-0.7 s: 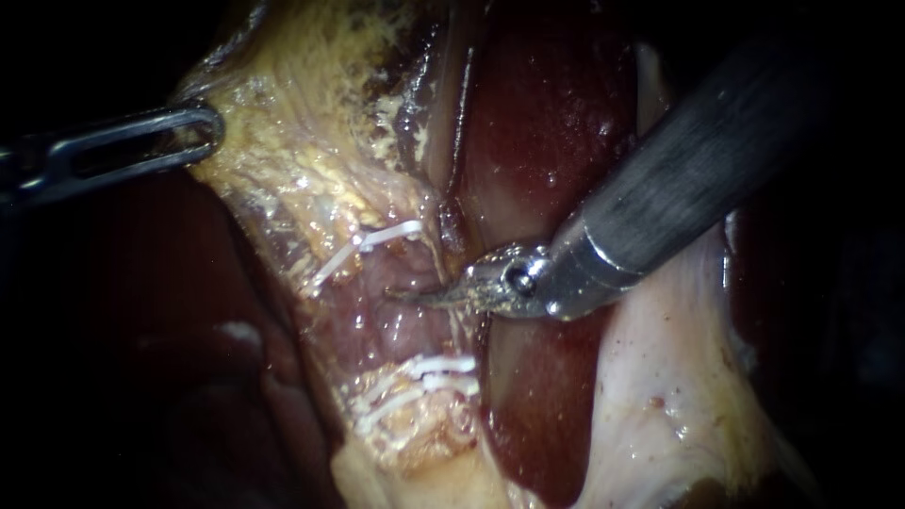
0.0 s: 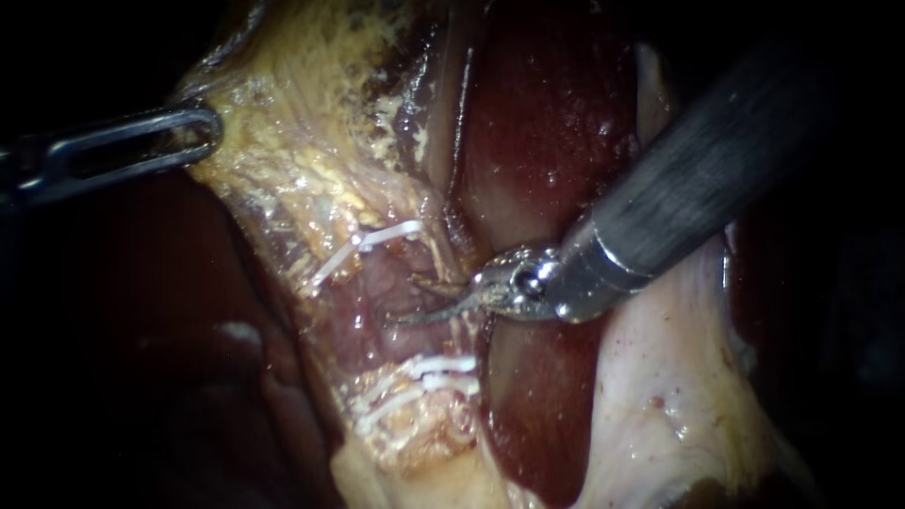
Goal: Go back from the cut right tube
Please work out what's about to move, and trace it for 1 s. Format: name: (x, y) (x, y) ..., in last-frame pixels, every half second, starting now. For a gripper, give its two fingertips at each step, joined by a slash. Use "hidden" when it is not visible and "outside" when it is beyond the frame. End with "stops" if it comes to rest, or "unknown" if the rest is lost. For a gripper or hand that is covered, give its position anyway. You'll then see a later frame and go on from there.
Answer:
right gripper: (412, 280)/(386, 321) (431, 305)/(431, 359) (503, 268)/(514, 338)

